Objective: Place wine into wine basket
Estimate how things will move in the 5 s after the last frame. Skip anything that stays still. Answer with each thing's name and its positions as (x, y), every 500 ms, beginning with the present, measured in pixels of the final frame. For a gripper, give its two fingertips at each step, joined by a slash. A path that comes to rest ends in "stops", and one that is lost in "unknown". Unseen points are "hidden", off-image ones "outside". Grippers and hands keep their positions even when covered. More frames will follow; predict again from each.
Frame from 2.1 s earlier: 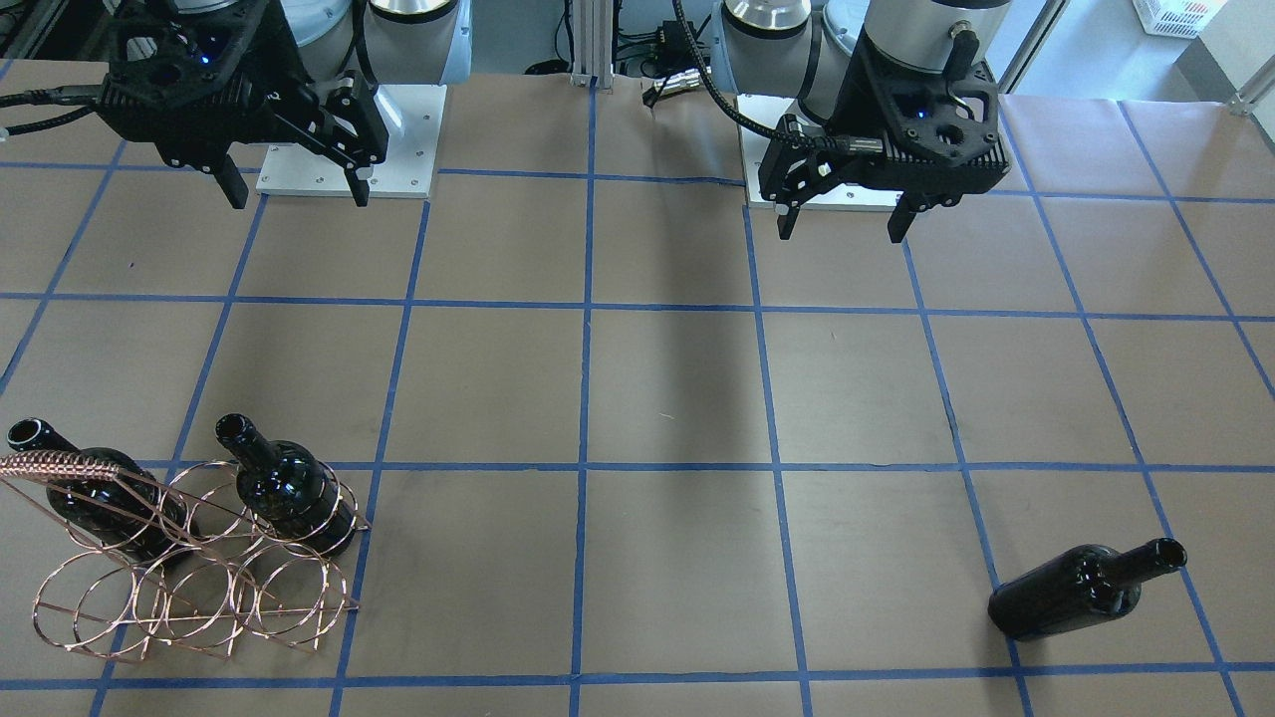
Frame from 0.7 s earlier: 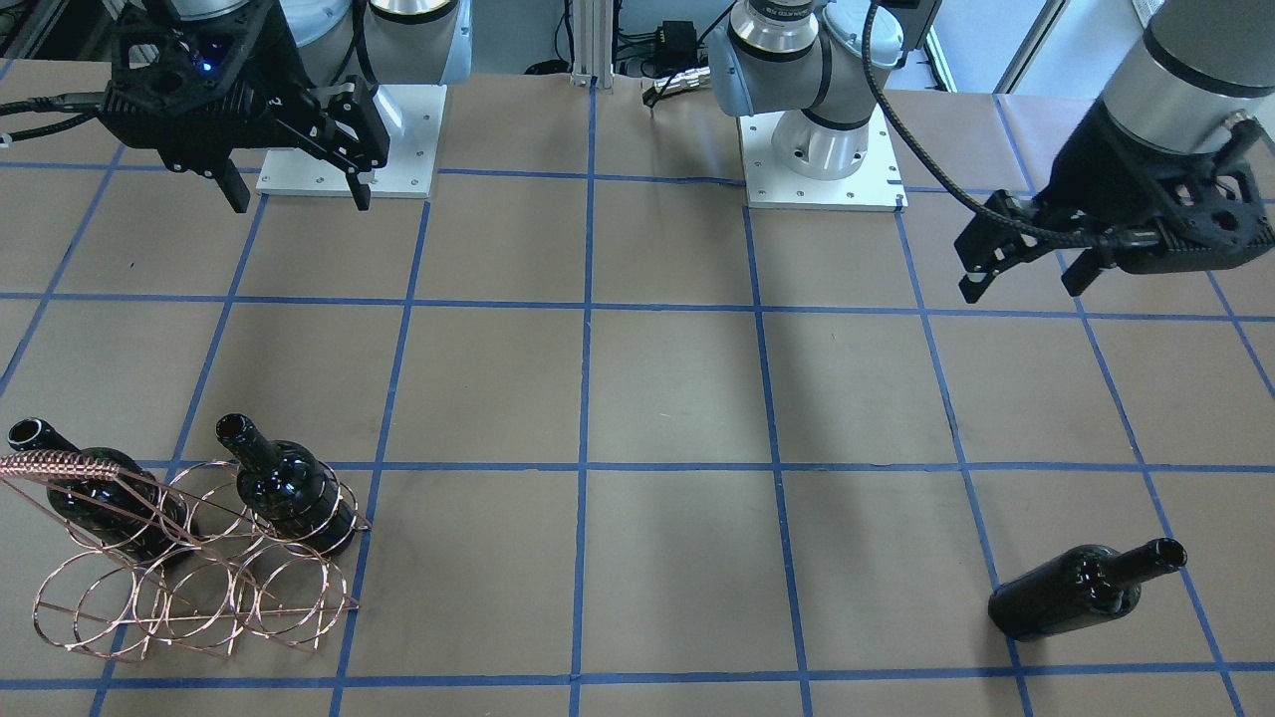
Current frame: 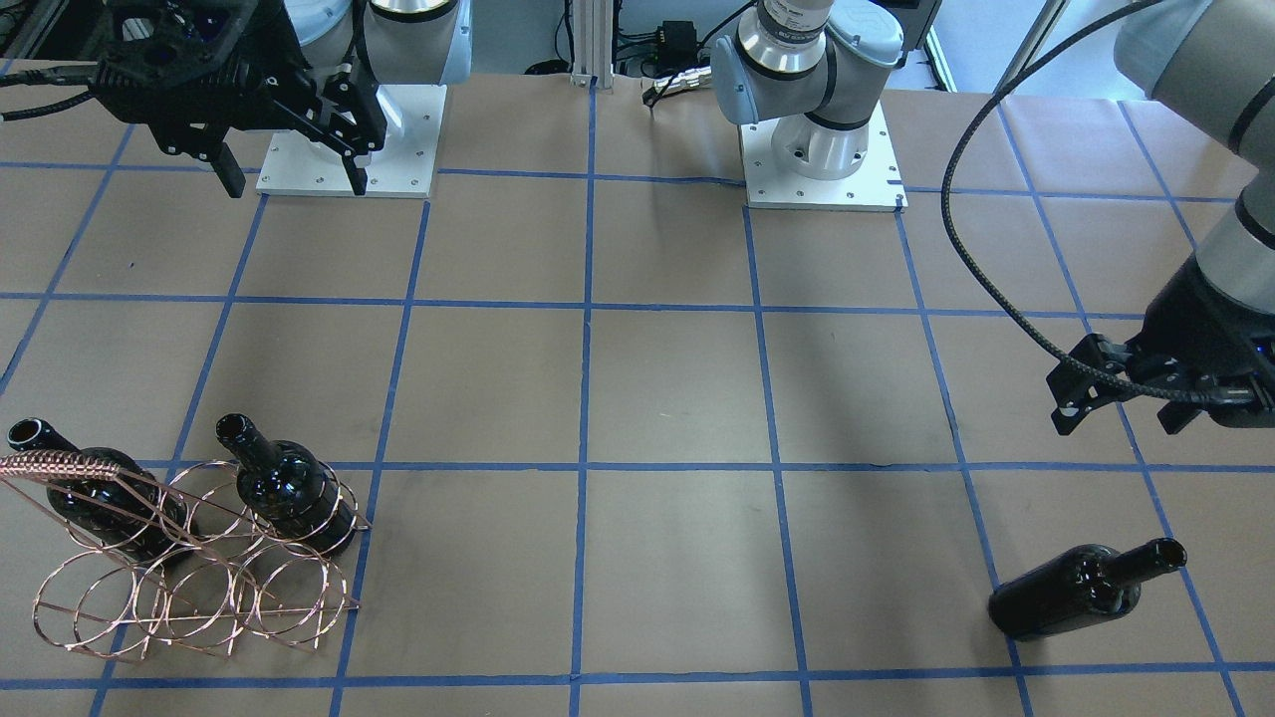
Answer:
dark wine bottle: (1076, 590) (1076, 590) (1076, 590) (1076, 590) (1076, 590) (1076, 590) (1076, 590) (1076, 590) (1076, 590) (1067, 581) (972, 532)
robot's left gripper: (1159, 427)/(1060, 427) (1191, 488)/(1091, 481) (1191, 523)/(1093, 515) (1195, 547)/(1097, 538) (1192, 556)/(1098, 547) (1189, 570)/(1112, 562) (1183, 575)/(1109, 567) (1171, 577)/(1110, 570) (1155, 576)/(1117, 572) (1156, 570)/(1121, 567) (1071, 515)/(1035, 515)
robot's right gripper: (356, 194)/(242, 194) (348, 174)/(231, 173) (326, 80)/(206, 72) (317, 67)/(198, 55) (338, 109)/(224, 105) (334, 159)/(218, 153) (334, 189)/(217, 183) (323, 221)/(208, 212) (326, 227)/(213, 218) (336, 269)/(226, 260) (337, 268)/(227, 260)

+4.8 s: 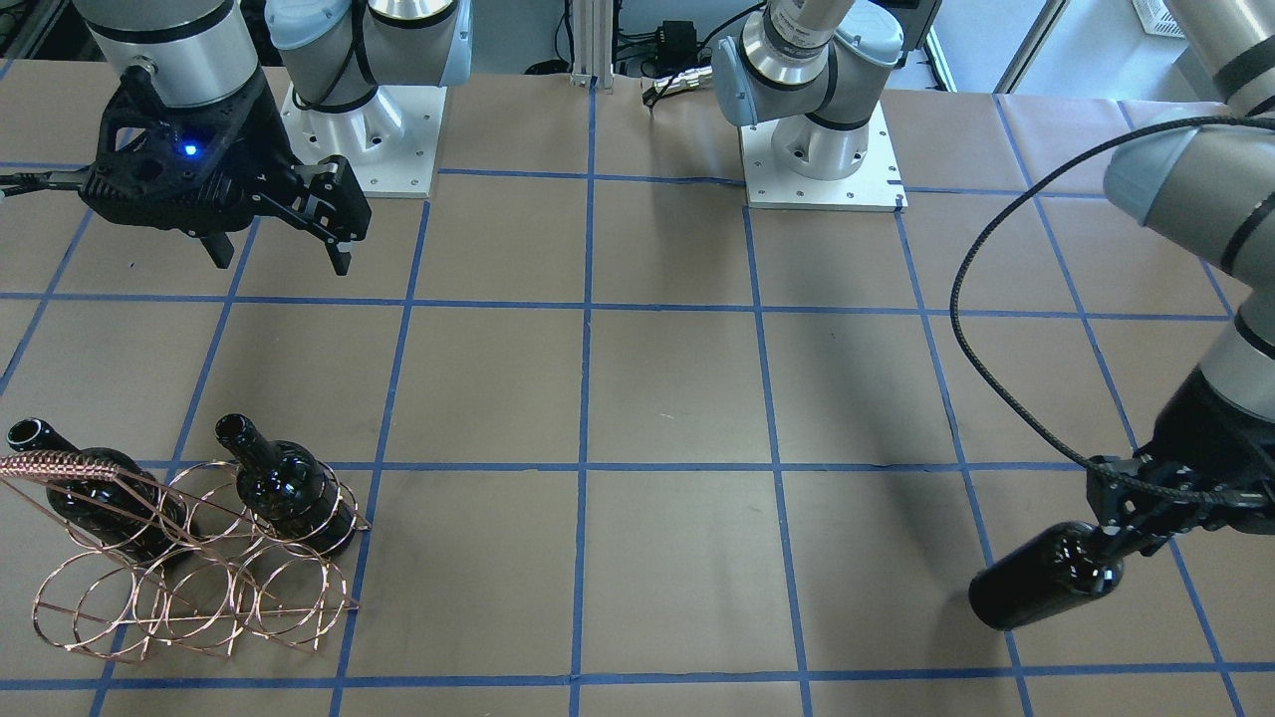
dark wine bottle: (1058, 572) (846, 473) (740, 432) (649, 399) (614, 390) (615, 397) (615, 402) (613, 398) stops
robot's left gripper: (1134, 549)/(1098, 548) (913, 446)/(878, 444) (684, 357)/(651, 352) (635, 338)/(602, 335) (633, 348)/(600, 347) (638, 359)/(607, 359) (635, 367)/(604, 366) (629, 366)/(598, 365) (634, 365)/(603, 365) (633, 364)/(602, 364) (655, 358)/(580, 356)
robot's right gripper: (337, 270)/(227, 261) (331, 256)/(220, 248) (329, 250)/(218, 239) (352, 240)/(243, 239) (362, 241)/(254, 241) stops

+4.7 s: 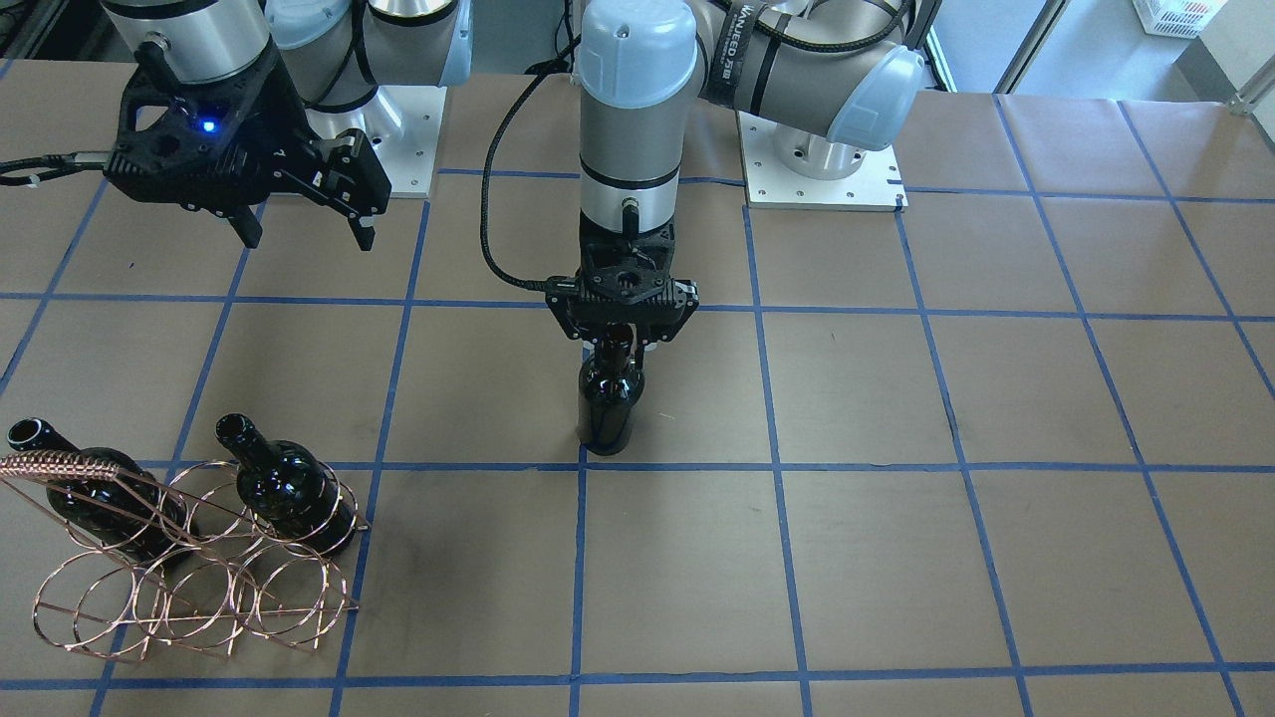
dark wine bottle: (608, 390) (607, 390) (606, 390) (606, 390) (606, 390) (606, 390) (606, 390) (606, 390) (605, 391) (602, 392) (520, 348)
robot's left gripper: (633, 364)/(602, 363) (665, 357)/(577, 354) (750, 359)/(650, 357) (864, 294)/(767, 290) (893, 256)/(796, 255) (903, 253)/(805, 253) stops
robot's right gripper: (363, 247)/(257, 243) (363, 247)/(258, 243) (380, 263)/(276, 254) (536, 293)/(435, 280) (627, 306)/(533, 291) (641, 348)/(554, 337) (641, 362)/(557, 354) (647, 350)/(565, 344) (633, 353)/(570, 348) (615, 356)/(585, 354) (583, 329)/(551, 326)

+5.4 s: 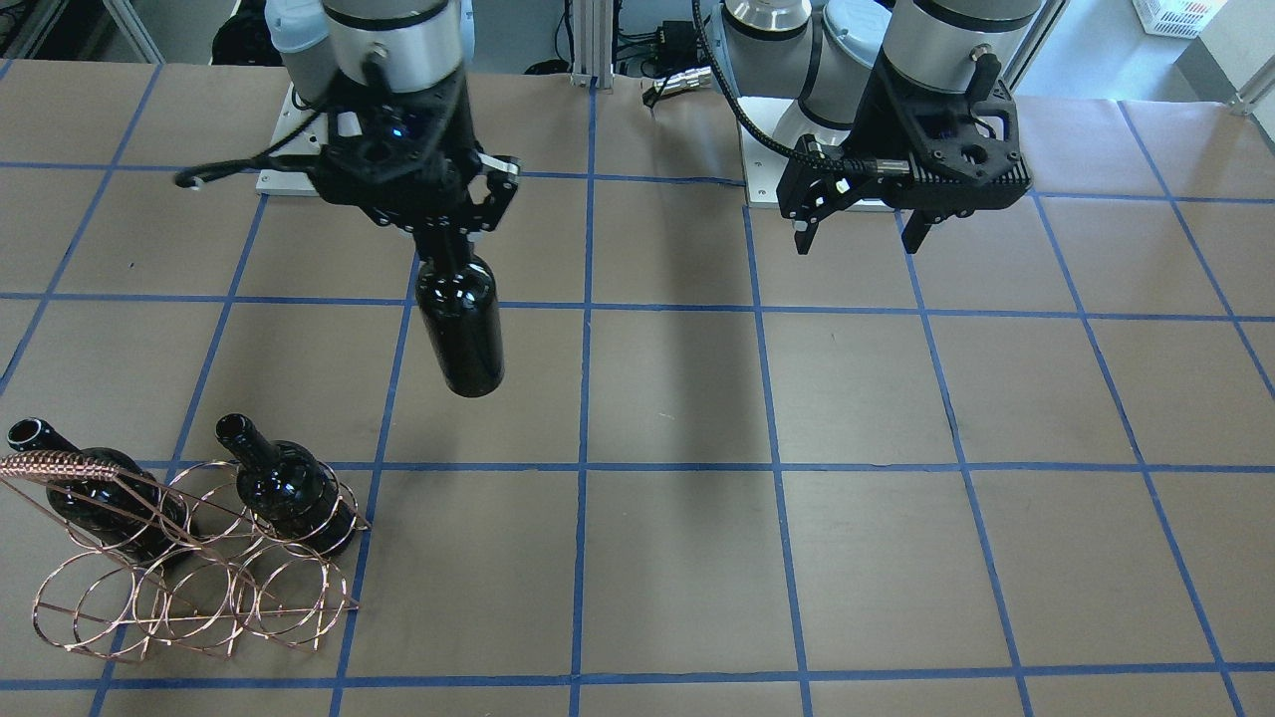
dark wine bottle: (458, 315) (283, 303) (148, 326) (130, 406) (142, 449) (156, 470) (170, 480) (184, 489) stops
robot's right gripper: (467, 262)/(431, 260) (242, 214)/(200, 214) (108, 257)/(63, 256) (81, 361)/(34, 362) (97, 408)/(53, 410) (108, 435)/(65, 438) (126, 446)/(84, 450) (150, 464)/(110, 467) (160, 465)/(119, 468) (163, 454)/(74, 460) (166, 283)/(39, 288)

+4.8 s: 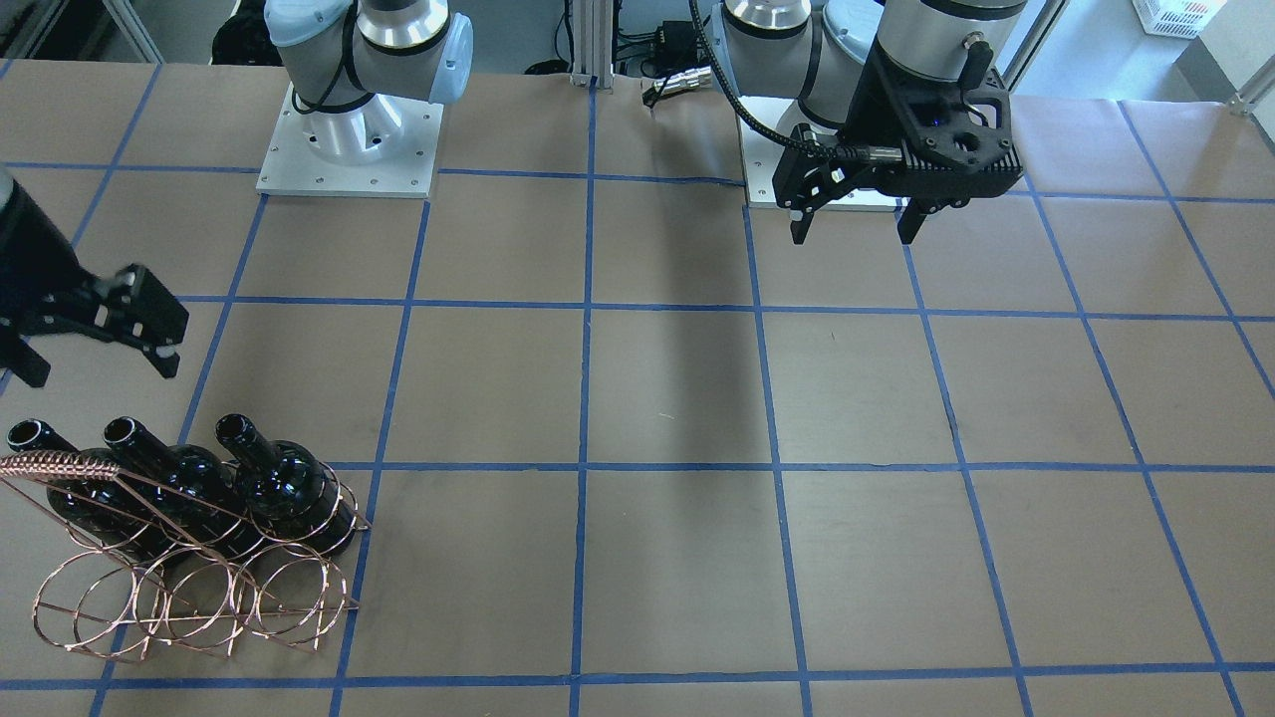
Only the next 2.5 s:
robot's right gripper: (162, 369)/(37, 376) (220, 207)/(97, 210) (389, 219)/(275, 219) (405, 243)/(292, 248) (399, 245)/(286, 257) (396, 243)/(283, 254)

